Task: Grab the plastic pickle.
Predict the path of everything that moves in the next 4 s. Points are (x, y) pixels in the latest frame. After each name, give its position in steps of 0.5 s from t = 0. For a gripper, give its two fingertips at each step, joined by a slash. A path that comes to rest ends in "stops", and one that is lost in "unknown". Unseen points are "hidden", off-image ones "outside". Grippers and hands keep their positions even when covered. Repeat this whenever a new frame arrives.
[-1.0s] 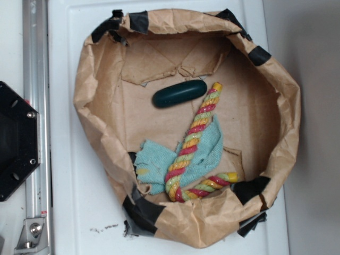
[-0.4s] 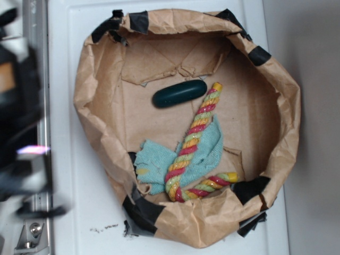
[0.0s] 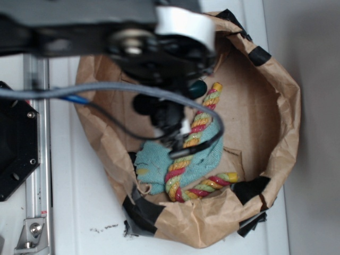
black robot gripper: (173, 145)/(177, 85) (178, 140)/(184, 83) (177, 127)/(183, 72) (162, 119)/(169, 63) (147, 116)/(156, 58) (163, 117)/(171, 59) (170, 141)/(180, 86) (158, 142)/(167, 87) (143, 140)/(152, 85)

